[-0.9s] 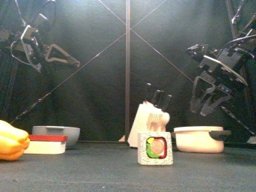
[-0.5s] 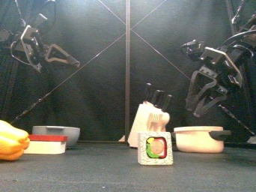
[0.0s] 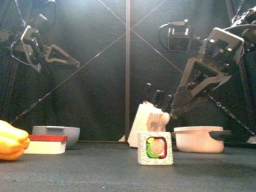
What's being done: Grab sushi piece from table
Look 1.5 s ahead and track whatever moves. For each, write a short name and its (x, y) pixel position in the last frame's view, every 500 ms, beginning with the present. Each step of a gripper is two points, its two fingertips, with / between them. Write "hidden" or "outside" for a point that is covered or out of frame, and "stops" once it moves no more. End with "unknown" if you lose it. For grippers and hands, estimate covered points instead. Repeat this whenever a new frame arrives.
right gripper: (174, 117)/(171, 117) (161, 126)/(158, 126) (159, 134)/(152, 134) (154, 138)/(150, 138)

